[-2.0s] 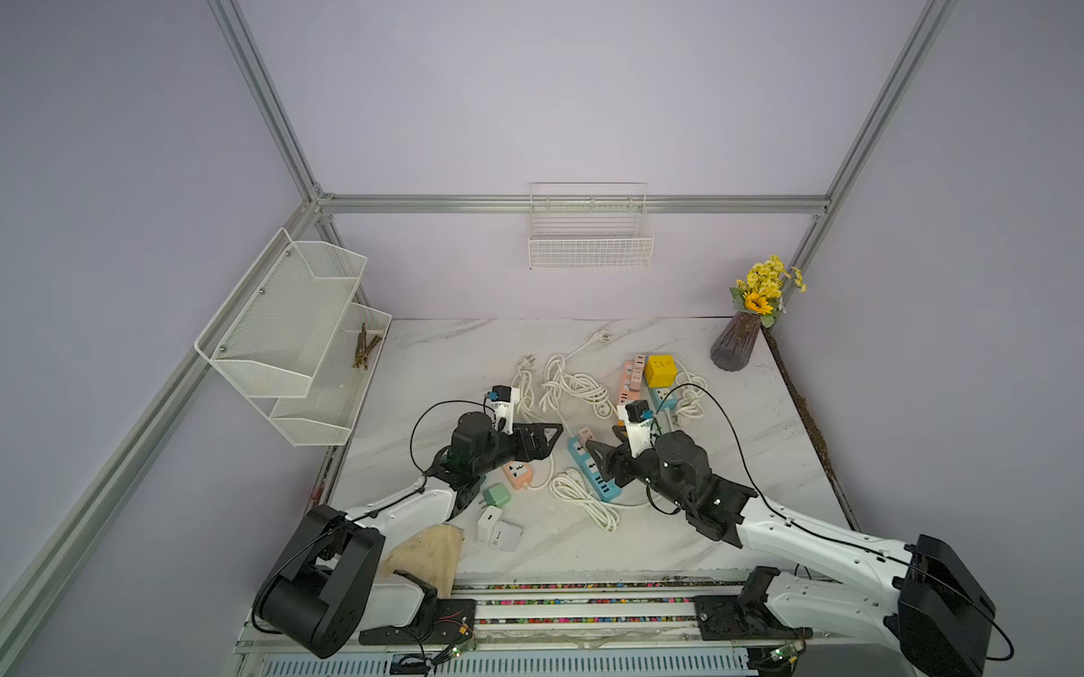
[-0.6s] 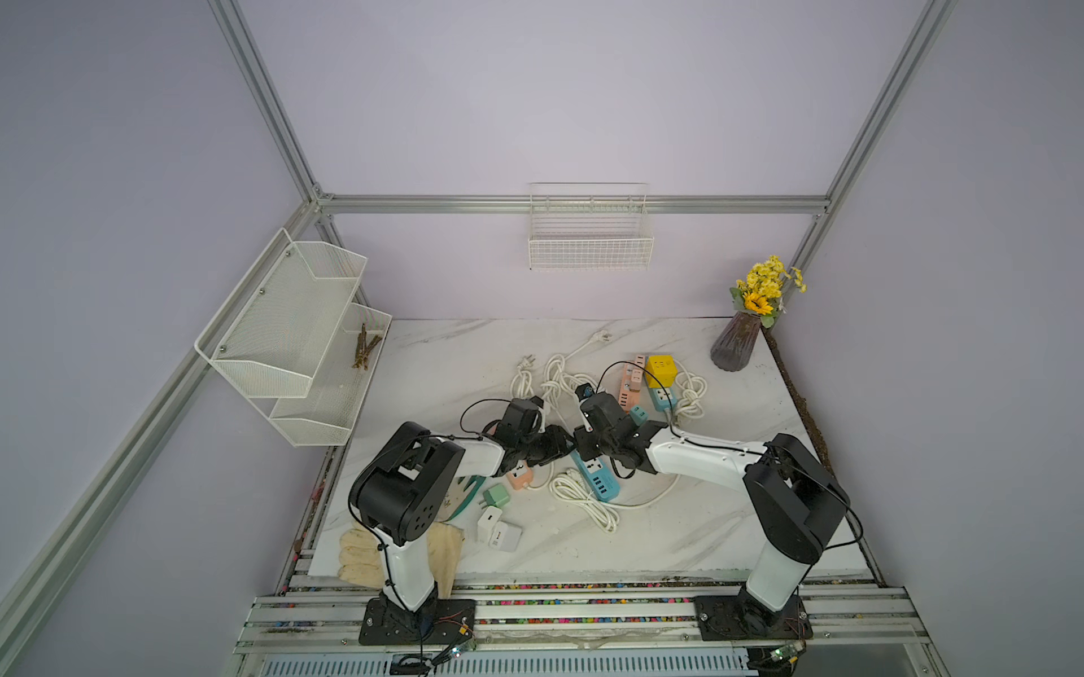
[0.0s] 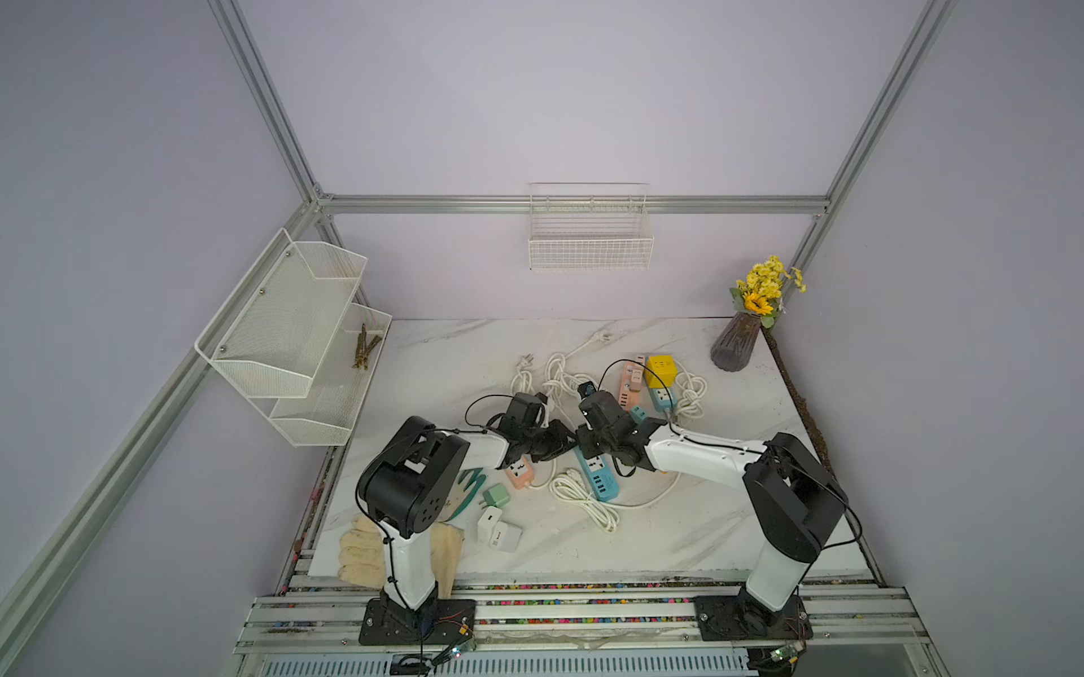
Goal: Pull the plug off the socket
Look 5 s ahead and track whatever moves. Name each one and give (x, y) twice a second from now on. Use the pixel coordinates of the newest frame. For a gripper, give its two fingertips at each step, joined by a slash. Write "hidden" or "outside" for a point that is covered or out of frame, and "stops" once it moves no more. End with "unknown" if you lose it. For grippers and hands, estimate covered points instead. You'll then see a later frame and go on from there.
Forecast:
pink plug adapter: hidden hidden hidden hidden (600, 450) (571, 485) (545, 521) (536, 536) stops
robot's left gripper: (572, 447)/(580, 443) (574, 446)/(581, 442) (575, 448)/(582, 444) (573, 448)/(584, 443) (537, 417)/(563, 422) (485, 423)/(525, 426) (477, 421)/(518, 421) (478, 420)/(518, 420) (482, 419)/(522, 420) stops
robot's right gripper: (580, 435)/(591, 431) (584, 433)/(595, 431) (583, 435)/(594, 430) (595, 427)/(607, 423) (597, 434)/(604, 431) (577, 462)/(580, 458) (538, 516)/(544, 510) (523, 536)/(537, 521) (555, 499)/(571, 477) (630, 438)/(667, 422) (615, 417)/(643, 397)

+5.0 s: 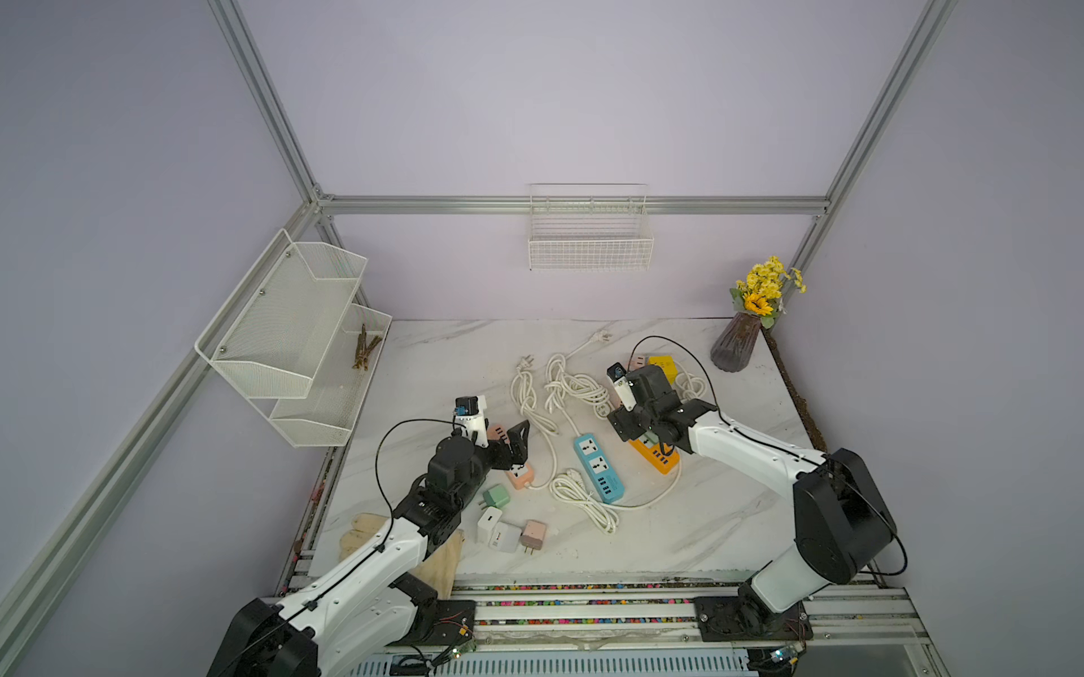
green plug adapter: (654, 432) (652, 434) (650, 438) (643, 451) (632, 454) (633, 455) (633, 455) (633, 454) (633, 454) hidden hidden
orange power strip: (647, 443) (647, 443) (644, 449) (635, 461) stops
robot's left gripper: (489, 421)/(528, 423) (487, 419)/(526, 420) (487, 418)/(526, 420) (507, 420)/(542, 426) (563, 437)/(583, 440) (599, 458)/(613, 454) (608, 450)/(622, 445) (613, 456)/(624, 452) stops
robot's right gripper: (615, 417)/(643, 398) (632, 421)/(644, 412) (632, 423)/(643, 418) (627, 435)/(639, 433) (629, 437)/(652, 434) (633, 453)/(651, 453) (630, 453)/(646, 454) (630, 451)/(641, 451) (627, 454)/(644, 453) (629, 453)/(642, 452) (634, 445)/(647, 445)

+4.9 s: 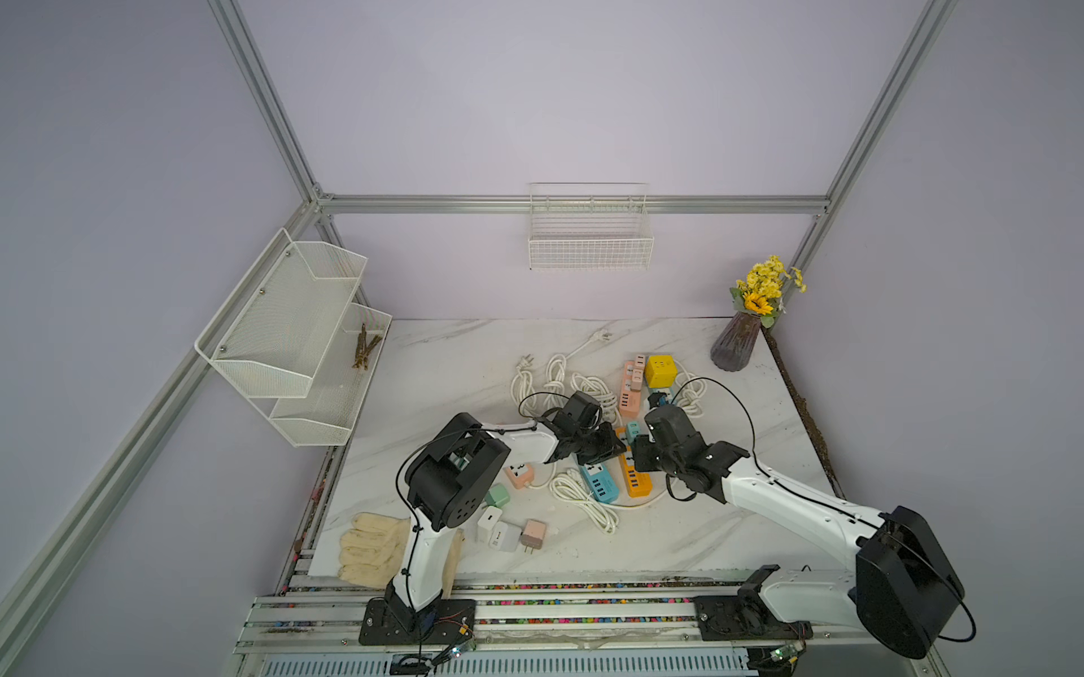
green plug adapter: hidden (644, 447) (629, 448) (592, 479) (564, 521) (559, 538) stops
robot's left gripper: (617, 454)/(624, 451) (612, 447)/(628, 443) (553, 427)/(581, 434) (497, 416)/(538, 421) (491, 413)/(533, 416) (489, 415)/(531, 417) (492, 416)/(533, 419) (504, 423)/(543, 427) (513, 424)/(551, 426) (519, 427)/(555, 429) (534, 433)/(567, 437)
robot's right gripper: (634, 446)/(646, 446) (649, 437)/(661, 437) (640, 440)/(647, 439) (594, 479)/(597, 476) (564, 523)/(569, 517) (557, 538)/(568, 526) (578, 502)/(593, 485) (626, 465)/(644, 454) (628, 443)/(650, 441) (625, 417)/(648, 417) (626, 424)/(641, 424)

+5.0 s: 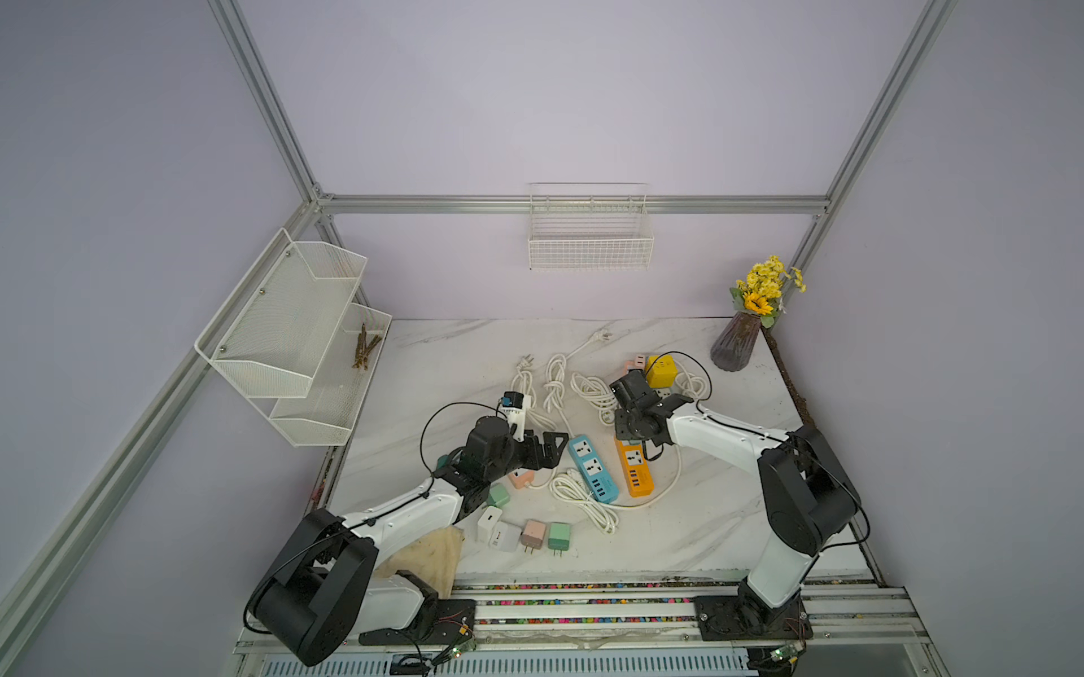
robot's left gripper: (534, 433)/(567, 437) (583, 441)/(595, 438) (609, 440)/(620, 434) (617, 441)/(626, 437) (616, 441)/(624, 437) (619, 442)/(626, 438) stops

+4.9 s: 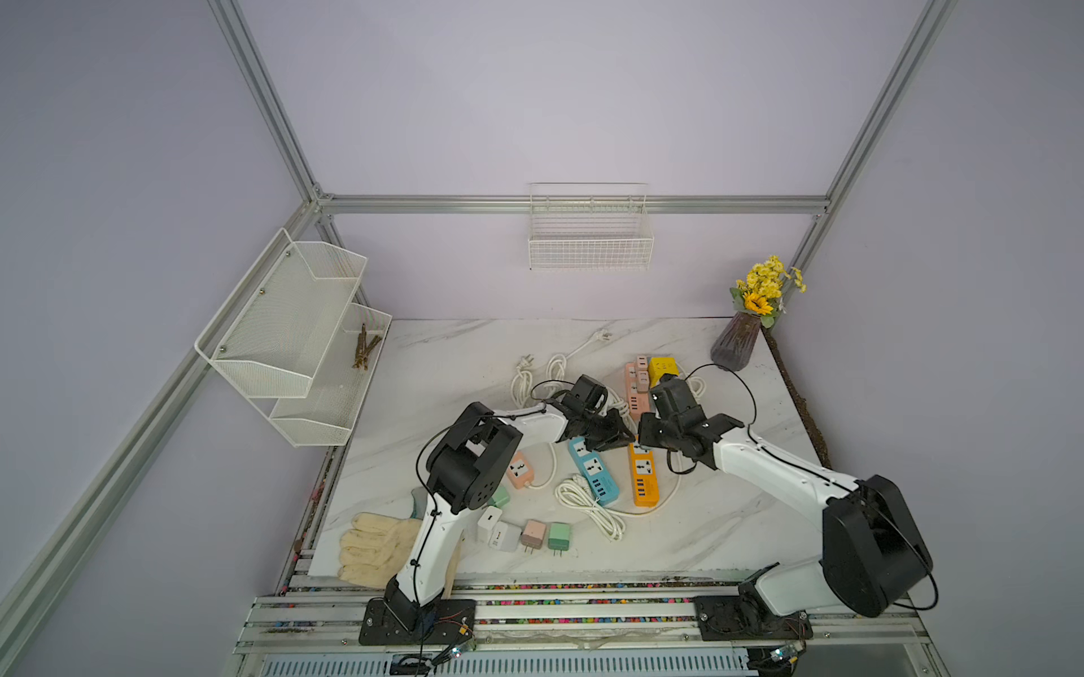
teal plug adapter: hidden hidden (657, 421) (602, 447) (558, 473) (540, 502) stops
robot's left gripper: (626, 444)/(633, 440) (625, 441)/(633, 437) (575, 414)/(596, 415) (492, 427)/(533, 432) (477, 419)/(520, 421) (473, 422)/(516, 423) (473, 422)/(516, 423) (479, 425)/(522, 426) stops
robot's right gripper: (640, 428)/(652, 429) (651, 409)/(664, 411) (655, 410)/(666, 411) (593, 436)/(597, 435) (548, 462)/(554, 458) (527, 498)/(535, 491) (533, 493)/(555, 475) (604, 447)/(630, 432) (629, 415)/(656, 416) (620, 399)/(650, 403) (627, 397)/(653, 400)

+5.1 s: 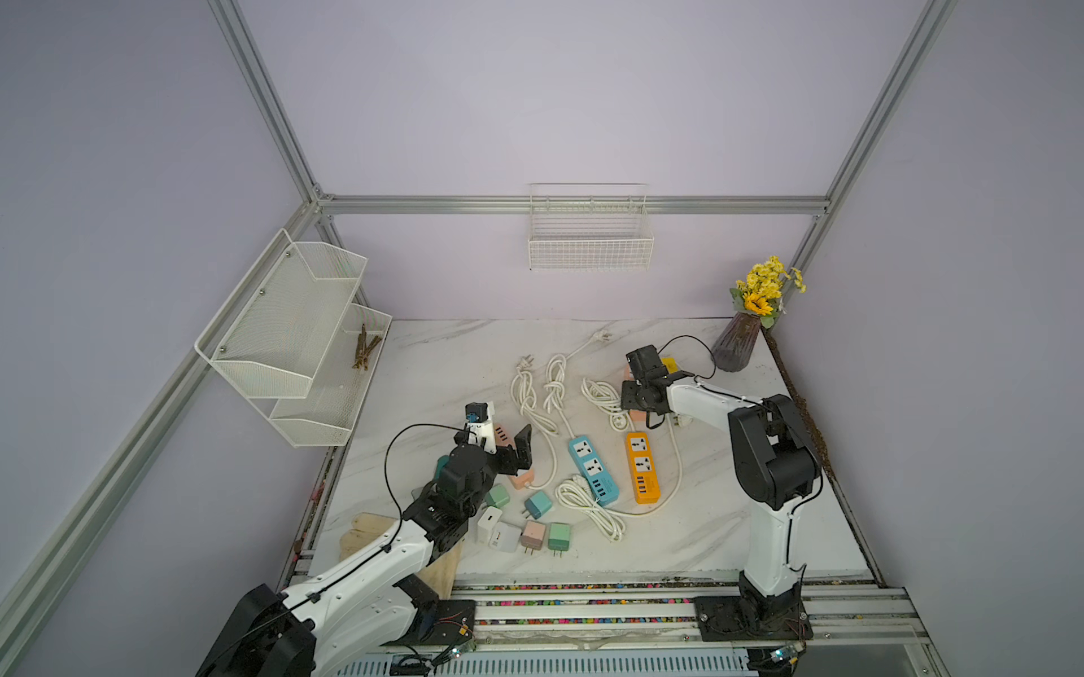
blue power strip: (593, 469) (593, 469) (579, 476) (573, 481) stops
orange power strip: (644, 467) (640, 477) (619, 485) (614, 490) stops
pink power strip with pink plugs: (635, 391) (630, 398) (592, 423) stops
yellow cube adapter: (664, 372) (662, 372) (642, 386) hidden hidden hidden hidden hidden (633, 388) stops
robot's left gripper: (487, 423)/(530, 426) (487, 423)/(530, 426) (487, 423)/(530, 426) (491, 423)/(531, 425) (550, 408)/(570, 406) (565, 414)/(578, 410) (571, 419)/(583, 413) stops
robot's right gripper: (626, 397)/(652, 399) (621, 406)/(640, 407) (582, 437)/(601, 432) (578, 436)/(610, 425) (590, 396)/(614, 392) (583, 412)/(606, 408) (585, 410)/(602, 407) stops

